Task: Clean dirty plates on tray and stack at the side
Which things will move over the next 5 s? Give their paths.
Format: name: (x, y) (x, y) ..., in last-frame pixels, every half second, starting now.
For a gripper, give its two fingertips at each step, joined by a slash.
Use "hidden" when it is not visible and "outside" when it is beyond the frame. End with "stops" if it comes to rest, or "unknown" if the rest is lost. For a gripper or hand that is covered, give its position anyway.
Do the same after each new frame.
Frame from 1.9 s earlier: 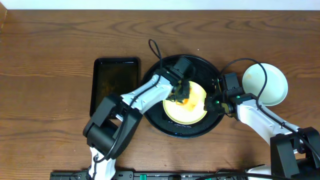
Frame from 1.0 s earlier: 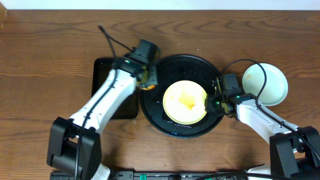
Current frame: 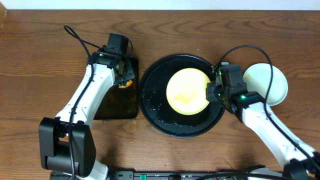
orange and green sponge: (126, 79) (126, 79) (126, 79) (126, 79) (123, 79) (122, 79) (124, 78) (122, 87) (111, 85) (116, 84) (119, 89)
yellow plate: (189, 91) (198, 79) (198, 76) (213, 69) (257, 76) (267, 83) stops
robot's left gripper: (121, 77)/(122, 77) (121, 77)/(122, 77) (121, 77)/(122, 77) (121, 77)/(122, 77) (119, 77)/(120, 77) (119, 77)/(120, 76) (121, 76)/(121, 76) (120, 87)/(121, 87) (109, 86)/(110, 86) (114, 86)/(115, 85) (111, 91)/(122, 89)
robot's right gripper: (210, 86)/(210, 86) (222, 70)/(222, 70) (215, 65)/(215, 65) (235, 62)/(235, 62) (283, 79)/(283, 79) (293, 90)/(294, 91) (266, 88)/(273, 94) (262, 89)/(270, 94) stops

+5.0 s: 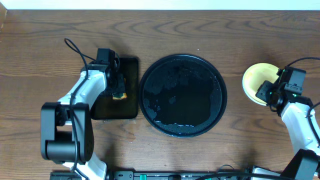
robot's left gripper: (111, 91)/(122, 89) (103, 92)/(120, 88) (96, 101)/(115, 97) (92, 112)/(114, 108) (92, 112)/(114, 108) (92, 112)/(114, 108) (92, 112)/(114, 108) (92, 112)/(114, 108) (92, 112)/(114, 108) (92, 112)/(114, 108) (88, 118)/(110, 113)
robot's right gripper: (260, 89)/(269, 94) (230, 84)/(252, 85) (229, 95)/(254, 95) (235, 102)/(263, 100) (235, 102)/(262, 101) (239, 102)/(268, 101) (234, 100)/(264, 95) (227, 105)/(255, 100) stops

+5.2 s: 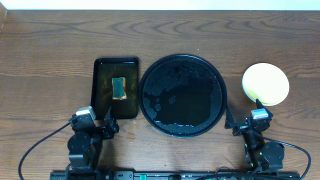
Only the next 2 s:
robot's left gripper: (90, 113)/(111, 108) (89, 104)/(111, 102) stops

